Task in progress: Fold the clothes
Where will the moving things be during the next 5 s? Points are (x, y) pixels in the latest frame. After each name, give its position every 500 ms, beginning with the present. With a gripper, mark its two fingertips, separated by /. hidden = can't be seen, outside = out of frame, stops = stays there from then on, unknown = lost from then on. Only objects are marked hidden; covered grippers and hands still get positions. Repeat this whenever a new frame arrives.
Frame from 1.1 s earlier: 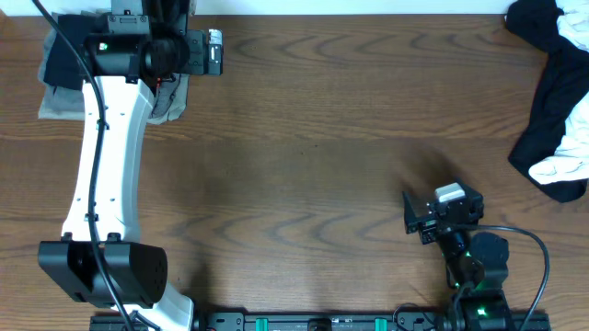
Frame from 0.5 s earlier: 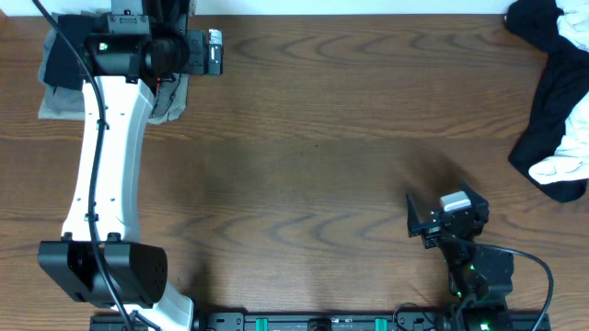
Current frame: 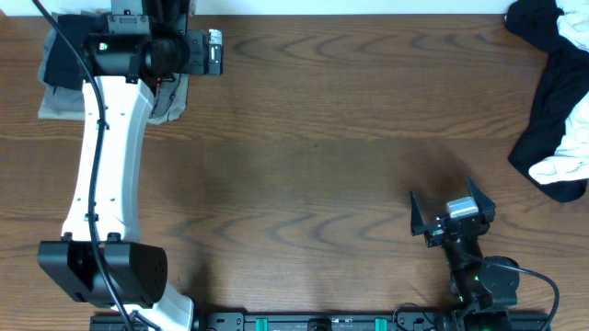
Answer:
robot's left gripper: (172, 46)/(220, 50) (172, 46)/(220, 50) (171, 46)/(220, 50) (177, 52)/(225, 57) (174, 32)/(229, 43) (180, 117)/(230, 126) (170, 174)/(218, 175) (159, 183)/(207, 181) stops

